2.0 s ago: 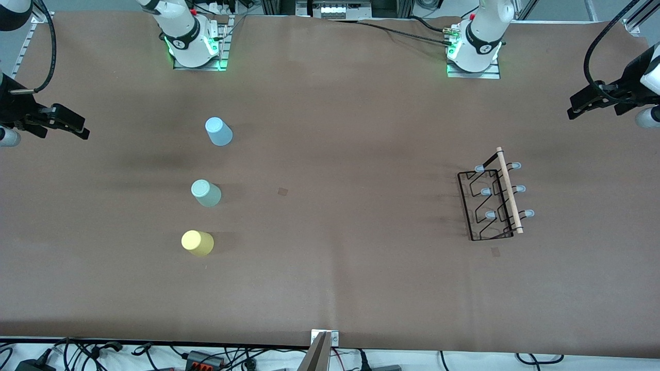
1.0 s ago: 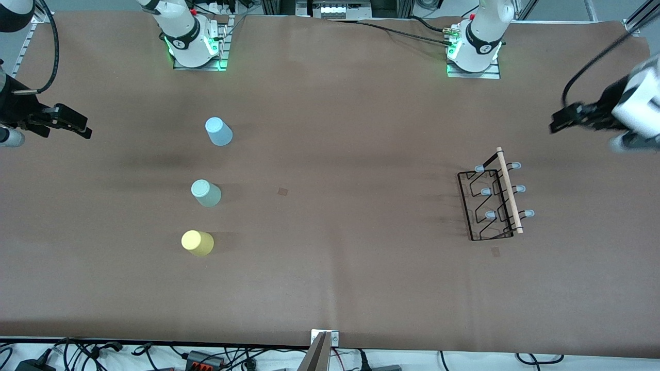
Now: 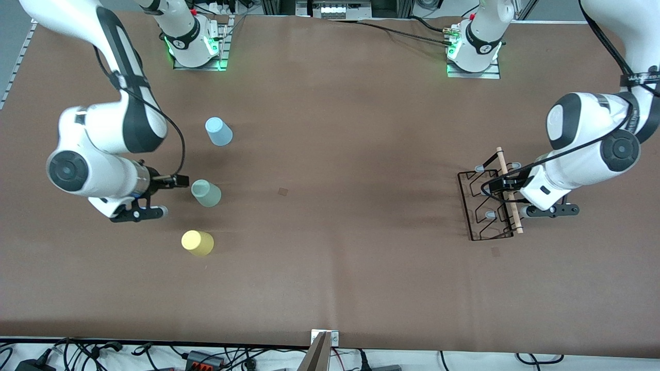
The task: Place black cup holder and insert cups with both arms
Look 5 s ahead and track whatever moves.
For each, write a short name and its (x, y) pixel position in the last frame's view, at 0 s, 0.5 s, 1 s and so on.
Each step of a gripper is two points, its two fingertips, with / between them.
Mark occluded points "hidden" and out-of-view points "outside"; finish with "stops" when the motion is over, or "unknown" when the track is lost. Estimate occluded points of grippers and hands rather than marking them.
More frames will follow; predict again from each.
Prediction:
black wire cup holder with wooden handle: (494, 197) (494, 197) (493, 197) (482, 195) (430, 186) (378, 176) (343, 186) (324, 191) stops
pale green cup: (206, 193) (206, 193) (206, 193) (206, 193) (204, 195) (202, 197) (193, 198) (194, 198) (195, 197) (207, 194) (251, 178)
robot's left gripper: (491, 190)/(521, 189) (490, 187)/(511, 186) (496, 187)/(510, 187) (499, 187)/(504, 187) (462, 171)/(468, 172) (382, 155)/(387, 156) (338, 169)/(343, 169) (317, 174)/(322, 174) (313, 177)/(320, 177) (343, 176)/(364, 179) (428, 180)/(465, 182)
robot's right gripper: (153, 187)/(184, 184) (174, 190)/(202, 191) (182, 189)/(209, 190) (186, 188)/(213, 190) (191, 187)/(215, 189) (190, 190)/(208, 191) (177, 190)/(197, 190) (178, 190)/(198, 191) (179, 190)/(199, 191) (182, 190)/(203, 191) (239, 170)/(260, 172)

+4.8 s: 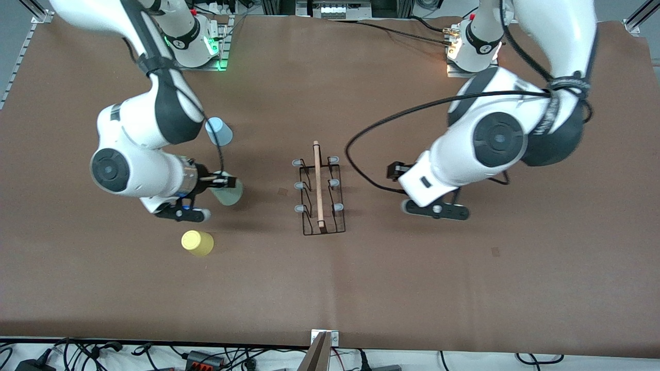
pale green cup: (227, 190) (279, 165) (296, 157) (298, 157) (297, 160) (299, 164) stops
yellow cup: (197, 243) (197, 243) (197, 243) (197, 243) (197, 243) (197, 243) (197, 243) (197, 243) (197, 243) (196, 243) (223, 232)
robot's left gripper: (395, 177)/(427, 182) (455, 179)/(491, 181) (544, 136)/(587, 131) (540, 129)/(582, 127) (546, 125)/(587, 122) (551, 126)/(592, 123) (554, 126)/(596, 123) (556, 125)/(598, 122) (560, 122)/(602, 119) (569, 123)/(612, 118) (568, 122)/(611, 116)
robot's right gripper: (212, 181)/(232, 183) (264, 155)/(285, 158) (285, 145)/(305, 148) (284, 147)/(304, 151) (283, 152)/(303, 155) (279, 155)/(308, 161) (226, 187)/(254, 199) (177, 231)/(207, 237) (174, 241)/(204, 244) (178, 242)/(203, 244) (189, 242)/(210, 242)

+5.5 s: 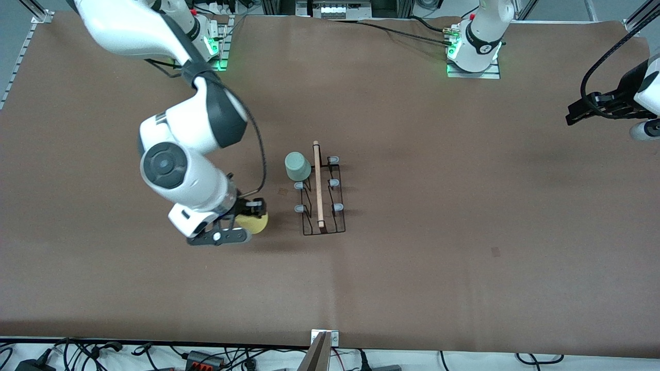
yellow cup: (252, 220) (273, 215) (295, 211) (300, 216) (305, 216) (301, 211) stops
robot's right gripper: (234, 218)/(257, 216) (270, 208)/(293, 208) (280, 207)/(302, 207) (284, 212)/(306, 213) (282, 212)/(312, 213) (215, 215)/(250, 215) (122, 215)/(159, 218) (37, 182)/(80, 184) (21, 163)/(64, 164) (34, 143)/(75, 144) (38, 133)/(80, 135)

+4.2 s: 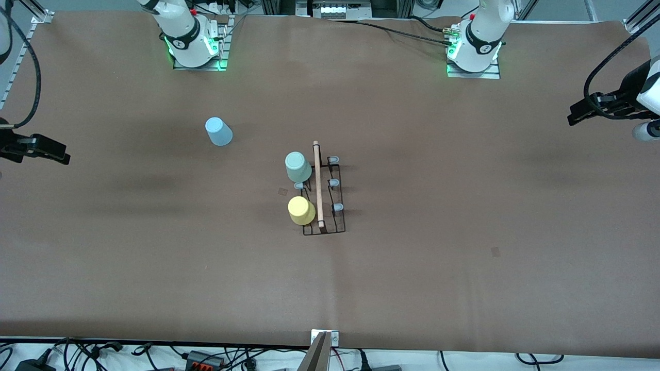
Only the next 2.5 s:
robot's right gripper: (24, 159)/(67, 160) (38, 133)/(80, 135) (38, 134)/(79, 135) (39, 134)/(80, 135) (44, 134)/(86, 135) (47, 134)/(88, 135)

